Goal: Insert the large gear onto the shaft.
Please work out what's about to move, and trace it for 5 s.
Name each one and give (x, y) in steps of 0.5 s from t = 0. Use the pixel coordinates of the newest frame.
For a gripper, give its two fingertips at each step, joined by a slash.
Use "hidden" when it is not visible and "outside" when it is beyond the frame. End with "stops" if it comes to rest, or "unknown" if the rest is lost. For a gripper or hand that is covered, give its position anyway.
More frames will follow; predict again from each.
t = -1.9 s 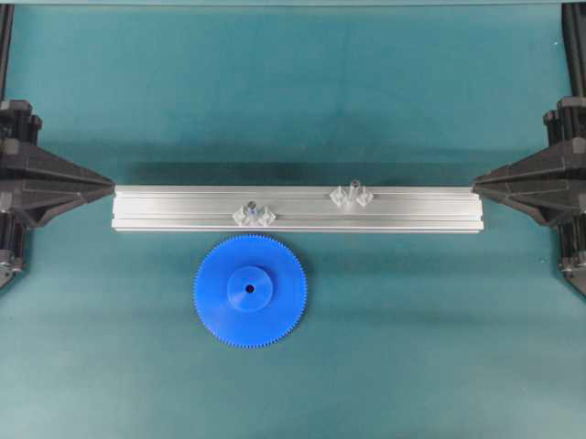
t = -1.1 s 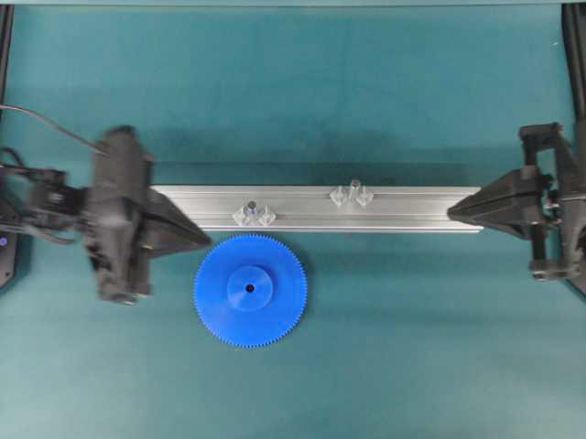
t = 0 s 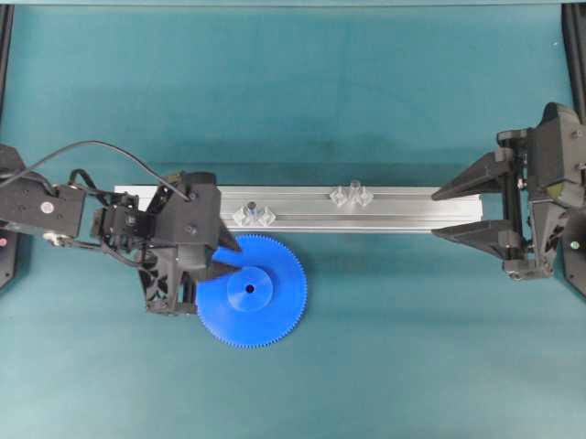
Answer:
large blue gear: (250, 291) (250, 291) (250, 291) (250, 291) (250, 291) (250, 291) (250, 291) (250, 291) (246, 293) (250, 294) (288, 274)
robot's left gripper: (243, 249)/(240, 276) (251, 246)/(243, 306) (261, 254)/(254, 312) (262, 255)/(256, 312) (264, 266)/(258, 323) (255, 265)/(250, 322) (248, 265)/(241, 322) (247, 268)/(242, 317) (244, 268)/(236, 317) (264, 269)/(253, 319) (298, 249)/(285, 304)
robot's right gripper: (437, 236)/(436, 190) (435, 236)/(435, 189) (444, 241)/(442, 194) (471, 237)/(468, 188) (472, 238)/(469, 190) (473, 241)/(469, 192) (473, 243)/(469, 195) (473, 243)/(469, 195) (475, 241)/(471, 193) (480, 239)/(475, 190) (480, 239)/(475, 189)

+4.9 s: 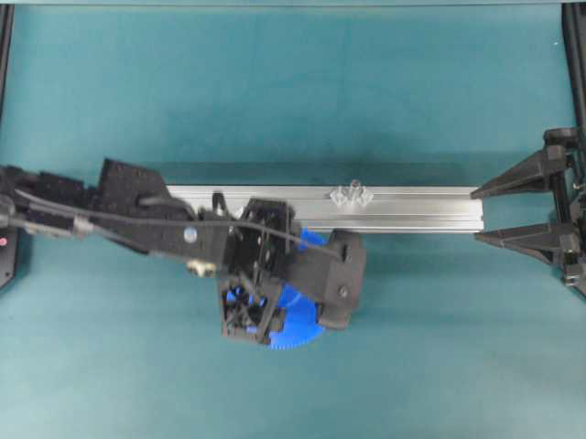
large blue gear: (280, 289) (319, 218) (347, 203) (358, 192) (356, 188) stops
robot's left gripper: (292, 260)/(280, 314) (336, 191)/(319, 245) (372, 181)/(350, 230) (388, 161)/(369, 210) (375, 153)/(356, 202) (360, 150)/(341, 198) (372, 146)/(353, 195) (374, 144)/(358, 199) (369, 142)/(356, 194) (379, 146)/(365, 201) (369, 147)/(355, 204)
robot's right gripper: (480, 239)/(475, 190) (481, 239)/(476, 190) (488, 237)/(482, 187) (489, 238)/(483, 189) (491, 238)/(485, 188) (491, 237)/(485, 188) (490, 236)/(485, 186) stops

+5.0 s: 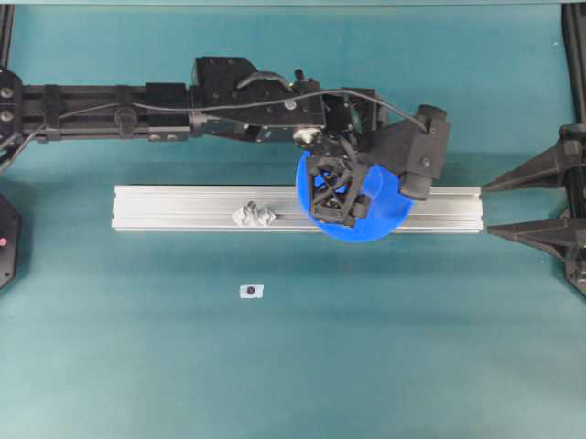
robot's left gripper: (371, 146)/(358, 203) (367, 147)/(353, 204) (376, 130)/(363, 188) (362, 148)/(347, 205) (316, 148)/(308, 207) (256, 139)/(258, 200) (194, 158)/(192, 215) (157, 185)/(150, 243) (157, 189)/(150, 246) (148, 188)/(140, 246) (139, 187)/(131, 245)
robot's right gripper: (493, 233)/(488, 183) (493, 233)/(488, 183) (493, 232)/(488, 183) (493, 232)/(488, 183) (505, 238)/(499, 190) (510, 241)/(506, 193) (515, 232)/(512, 185) (514, 233)/(511, 187) (513, 235)/(511, 189) (517, 233)/(515, 187) (518, 234)/(515, 187)

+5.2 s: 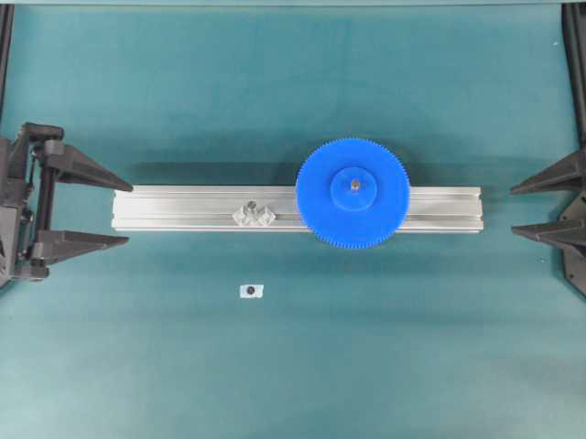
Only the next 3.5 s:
robot's left gripper: (134, 187)/(126, 245) (117, 190)/(109, 247) (94, 196)/(86, 250) (95, 204)/(87, 257) (95, 206)/(86, 259) stops

